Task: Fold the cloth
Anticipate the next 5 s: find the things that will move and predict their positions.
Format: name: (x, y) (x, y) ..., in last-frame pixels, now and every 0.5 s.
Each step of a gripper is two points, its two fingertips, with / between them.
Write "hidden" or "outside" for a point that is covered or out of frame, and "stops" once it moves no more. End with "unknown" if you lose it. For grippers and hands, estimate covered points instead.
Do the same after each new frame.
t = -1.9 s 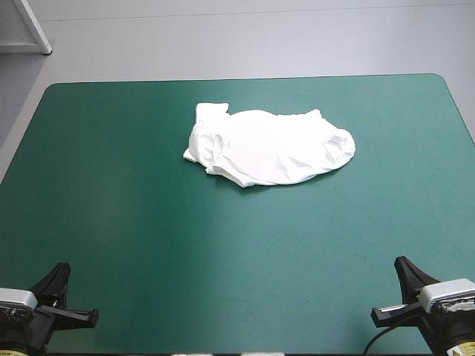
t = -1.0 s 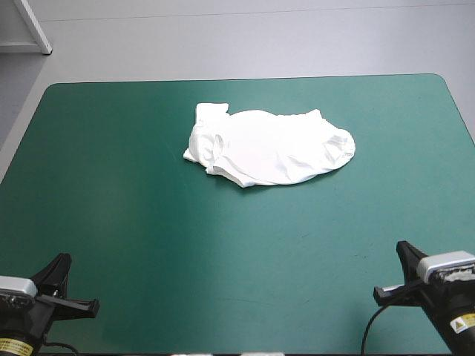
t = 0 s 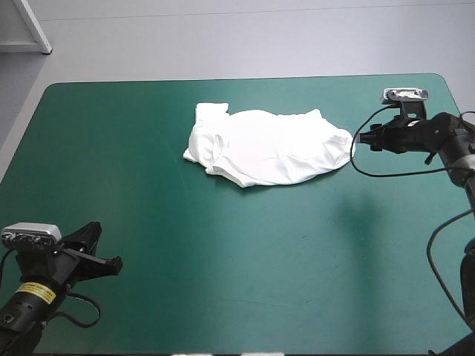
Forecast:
white t-shirt: (267, 145) (267, 145) (267, 145) (267, 145) (267, 145) (267, 145) (267, 145) (265, 141) (262, 133) (258, 125) (255, 148)
left gripper: (93, 222)/(99, 223) (96, 221)/(103, 222) (99, 220)/(105, 221) (115, 205)/(120, 208) (164, 168)/(162, 179) (187, 142)/(182, 155) (191, 141)/(185, 153) (168, 122)/(164, 133) (117, 78)/(118, 85) (66, 33)/(71, 37) (42, 21)/(50, 24)
right gripper: (375, 150)/(374, 126) (359, 151)/(357, 134) (346, 152)/(344, 142) (347, 150)/(345, 144) (348, 148)/(346, 142) (349, 147)/(347, 142) (349, 147)/(347, 142) (363, 128)/(363, 122) (390, 91)/(392, 85) (417, 55)/(421, 48) (431, 50)/(437, 42)

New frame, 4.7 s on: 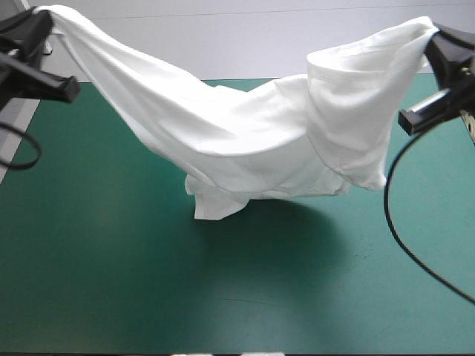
white t-shirt: (256, 121) (255, 173) (254, 224) (253, 210) (260, 210) (261, 212) (261, 213) (261, 214) (261, 214) (261, 214) (263, 196)
left gripper: (42, 11)/(49, 14) (43, 31)/(50, 34) (45, 50)/(54, 54) (132, 66)/(137, 71) (171, 97)/(173, 102) (185, 139)/(183, 148) (192, 205)/(185, 222) (200, 271)/(186, 296) (198, 323)/(180, 350) (214, 316)/(210, 344) (190, 232)/(190, 246)
right gripper: (430, 38)/(436, 30) (432, 61)/(438, 53) (432, 83)/(439, 75) (358, 91)/(362, 85) (340, 96)/(341, 89) (347, 97)/(346, 86) (363, 93)/(360, 76) (380, 89)/(374, 67) (376, 89)/(369, 64) (375, 88)/(367, 62) (380, 141)/(372, 113)

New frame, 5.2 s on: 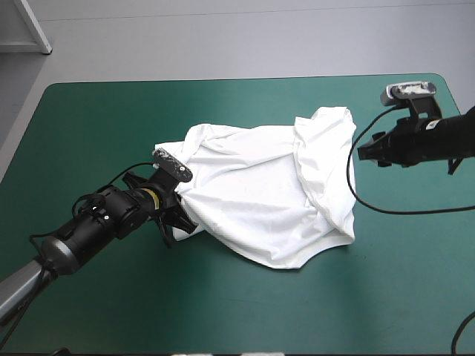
white t-shirt: (264, 188) (260, 184) (256, 181) (255, 176) (254, 171) (255, 129) (261, 93) (264, 112) (265, 154) (266, 197) (268, 204)
left gripper: (178, 194)/(180, 201) (167, 186)/(168, 192) (155, 179)/(157, 184) (154, 168)/(156, 173) (153, 158)/(156, 163) (121, 96)/(125, 101) outside outside outside (126, 76)/(130, 80) (165, 107)/(166, 113)
right gripper: (382, 165)/(375, 136) (361, 170)/(355, 144) (341, 173)/(335, 152) (343, 155)/(341, 140) (346, 137)/(346, 127) (370, 83)/(373, 76) outside outside outside (328, 97)/(331, 91) (317, 105)/(319, 99)

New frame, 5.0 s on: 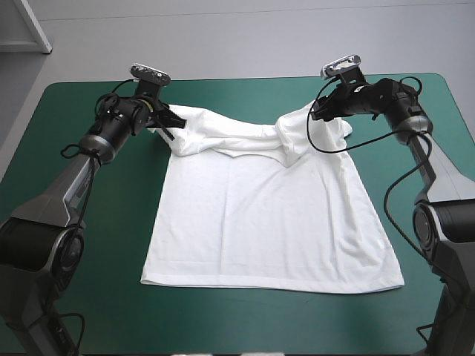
white t-shirt: (269, 204) (269, 204) (269, 204) (269, 204) (269, 204) (269, 204) (269, 204) (269, 204) (267, 198) (264, 190) (261, 182)
left gripper: (168, 110)/(168, 116) (154, 120)/(148, 137) (140, 232)/(129, 258) (148, 259)/(139, 282) (154, 262)/(146, 283) (157, 268)/(153, 279) (159, 269)/(157, 275) (161, 267)/(158, 273) (161, 253)/(160, 259) (162, 234)/(162, 240) (163, 214)/(164, 220)
right gripper: (316, 106)/(318, 100) (360, 103)/(354, 78) (368, 134)/(361, 111) (367, 155)/(360, 132) (367, 156)/(361, 133) (373, 165)/(369, 142) (390, 221)/(384, 193) (395, 267)/(389, 240) (389, 258)/(385, 236) (380, 230)/(379, 215) (370, 202)/(372, 194)

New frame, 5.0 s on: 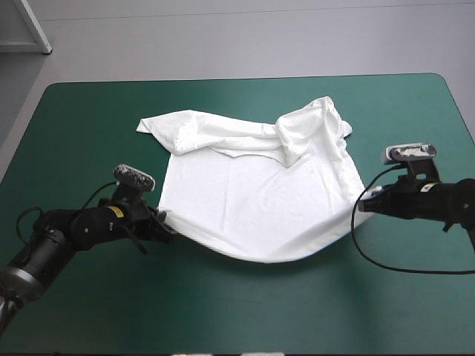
white t-shirt: (260, 182) (259, 168) (257, 154) (252, 131) (239, 79) (246, 62) (248, 89) (250, 132) (253, 178) (254, 206) (254, 212)
left gripper: (163, 213)/(164, 219) outside outside outside outside (117, 27)/(120, 33) (118, 88)/(120, 93) (117, 165)/(119, 170) (115, 240)/(116, 246) (114, 284)/(116, 290) (126, 284)/(118, 307)
right gripper: (370, 200)/(372, 193) outside outside outside outside (369, 10)/(372, 4) (365, 84)/(368, 78) (369, 167)/(372, 161) (379, 242)/(381, 237) (382, 281)/(384, 276) (388, 304)/(383, 280)

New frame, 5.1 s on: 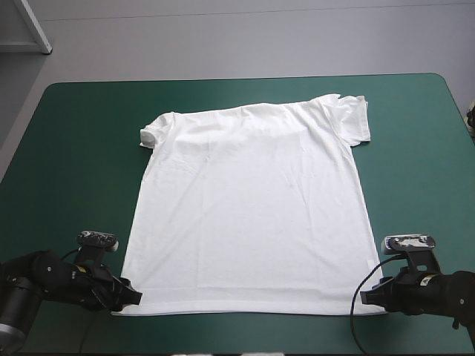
left gripper: (129, 283)/(118, 310) (125, 215)/(115, 241) (135, 185)/(128, 208) (146, 171)/(139, 192) (154, 164)/(149, 180) (154, 171)/(151, 177) (154, 171)/(151, 177) (154, 171)/(151, 177) (154, 171)/(151, 177) (152, 170)/(150, 175) (148, 168)/(145, 173)
right gripper: (390, 309)/(383, 280) (396, 253)/(396, 228) (397, 243)/(397, 219) (395, 242)/(395, 217) (394, 240)/(394, 216) (389, 228)/(388, 204) (379, 198)/(375, 175) (369, 179)/(365, 160) (358, 174)/(355, 162) (352, 167)/(350, 161) (353, 162)/(351, 156)

